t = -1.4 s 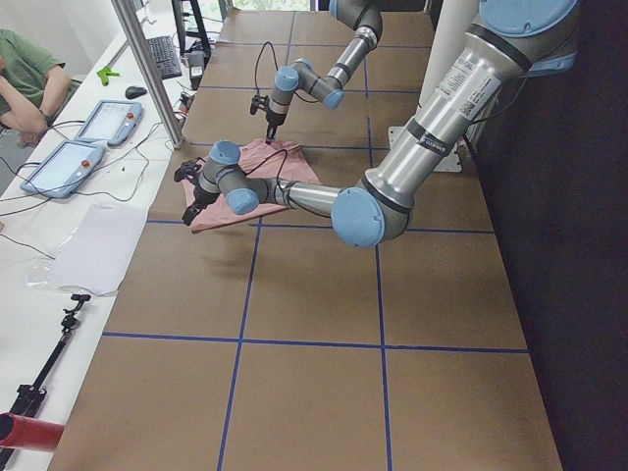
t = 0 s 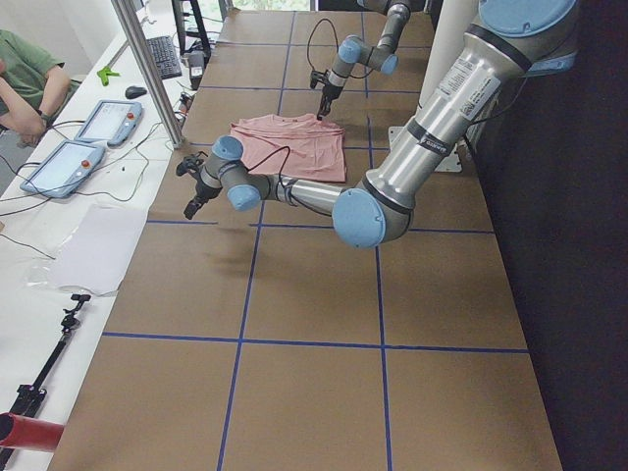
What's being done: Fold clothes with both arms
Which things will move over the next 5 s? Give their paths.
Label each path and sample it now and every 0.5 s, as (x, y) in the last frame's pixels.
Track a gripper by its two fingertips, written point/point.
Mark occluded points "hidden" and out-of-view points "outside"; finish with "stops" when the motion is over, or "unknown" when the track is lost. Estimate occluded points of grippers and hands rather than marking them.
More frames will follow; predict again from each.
robot's right gripper: (318, 120)/(318, 119) (322, 127)/(320, 116) (334, 135)/(330, 123) (337, 135)/(335, 130) (339, 136)/(337, 131) (339, 136)/(337, 133) (337, 133)/(337, 133) (338, 127)/(338, 127) (341, 136)/(339, 130) stops

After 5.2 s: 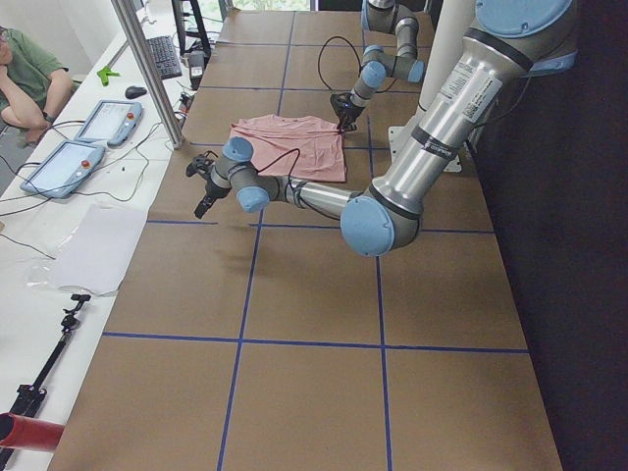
robot's right gripper: (340, 134)/(338, 130) (338, 127)/(338, 127) (344, 123)/(344, 123) (344, 127)/(340, 114) (337, 129)/(333, 117) (333, 129)/(331, 123) (332, 130)/(330, 124) (330, 127)/(330, 127) (329, 125)/(329, 125) (331, 122)/(331, 122) (334, 118)/(333, 118)

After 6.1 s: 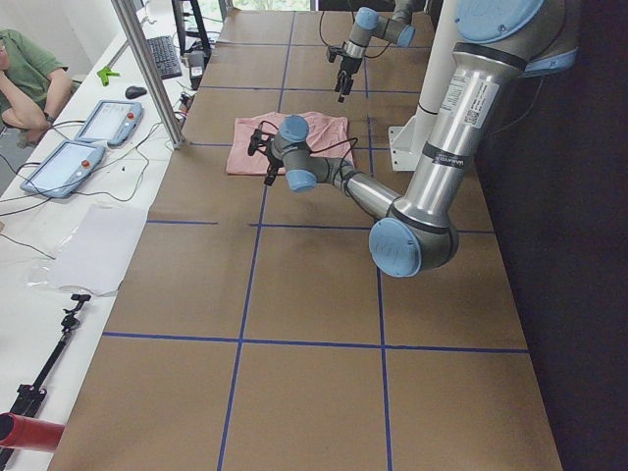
robot's left gripper: (265, 182)/(272, 161) (321, 172)/(320, 151) (342, 172)/(338, 161) (352, 171)/(348, 160) (353, 172)/(349, 162) (354, 172)/(351, 162) (354, 171)/(352, 163) (353, 164)/(353, 164) stops
robot's right gripper: (340, 103)/(336, 94) (337, 101)/(337, 94) (334, 100)/(336, 93) (334, 100)/(335, 93) (334, 100)/(335, 93) (333, 100)/(335, 93) (333, 100)/(335, 93) (333, 103)/(335, 96) (335, 121)/(341, 114) (337, 127)/(344, 120) (336, 127)/(343, 120)

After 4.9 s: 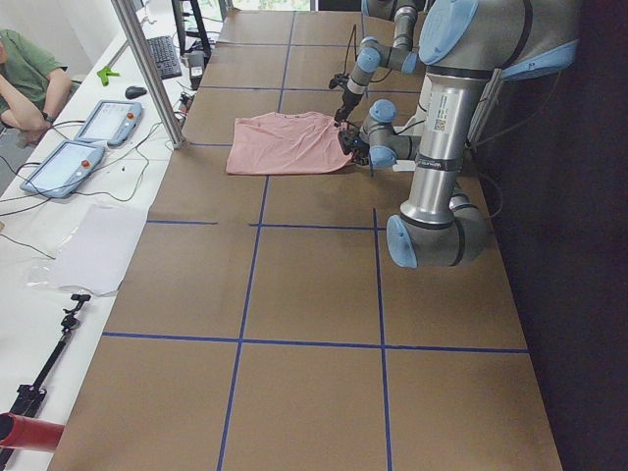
pink shirt: (290, 144) (290, 144) (290, 144) (290, 144) (290, 144) (290, 144) (289, 143) (292, 144) (301, 149) (309, 153) (312, 155)
robot's left gripper: (353, 162)/(353, 161) (353, 161)/(353, 161) (353, 161)/(353, 161) (353, 161)/(353, 161) (353, 161)/(353, 160) (353, 160)/(353, 160) (353, 158)/(353, 158) (366, 126)/(366, 126) (373, 113)/(372, 113) (335, 131)/(335, 131) (311, 154)/(311, 153)
robot's right gripper: (336, 127)/(343, 121) (337, 127)/(343, 120) (338, 127)/(342, 123) (337, 127)/(342, 122) (337, 128)/(342, 122) (337, 128)/(341, 124) (338, 126)/(338, 126) (342, 108)/(342, 108) (351, 88)/(352, 88) (324, 103)/(325, 103) (294, 123)/(295, 122)

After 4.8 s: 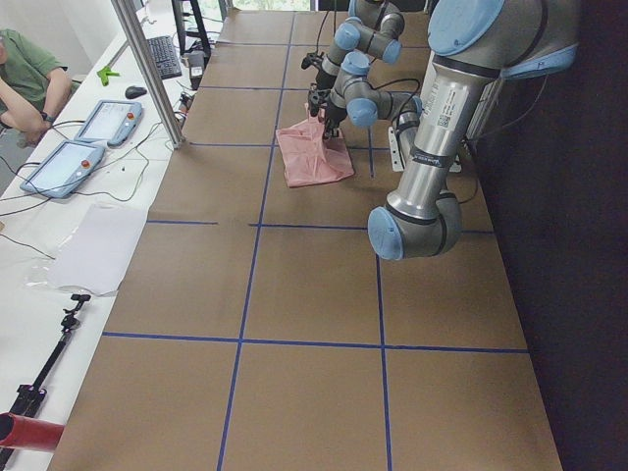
robot's left gripper: (321, 142)/(321, 142) (303, 165)/(303, 164) (297, 172)/(297, 167) (288, 176)/(291, 158) (287, 175)/(292, 156) (288, 175)/(293, 156) (289, 172)/(293, 153) (272, 180)/(282, 161) (236, 230)/(257, 212) (233, 286)/(252, 261) (236, 323)/(251, 291)
robot's right gripper: (306, 114)/(306, 114) (290, 127)/(290, 126) (287, 130)/(289, 127) (294, 138)/(297, 126) (292, 142)/(294, 127) (271, 128)/(273, 111) (261, 106)/(262, 90) (273, 74)/(271, 60) (290, 33)/(287, 21) (299, 20)/(298, 9) (310, 8)/outside

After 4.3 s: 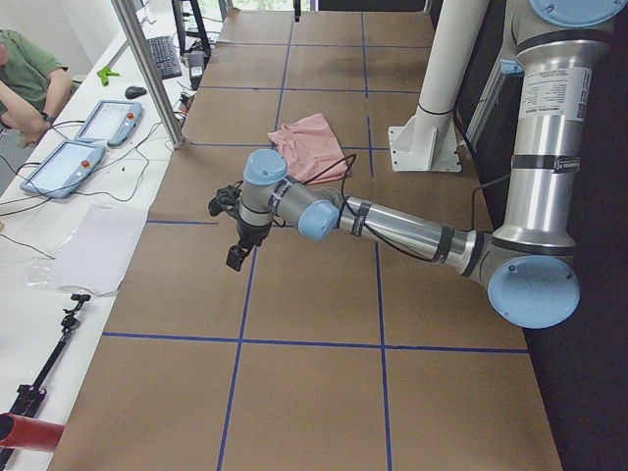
robot's left gripper: (236, 269)/(256, 247) (232, 312)/(248, 282) (247, 342)/(261, 309) (258, 343)/(270, 309) (250, 330)/(262, 296) (235, 312)/(250, 280) (217, 317)/(236, 287) (219, 325)/(238, 295) (239, 337)/(253, 305) (257, 328)/(267, 295) (257, 328)/(268, 295)
robot's right gripper: (297, 23)/(296, 11) (305, 11)/(305, 2) (319, 6)/outside (322, 12)/(321, 3) stops

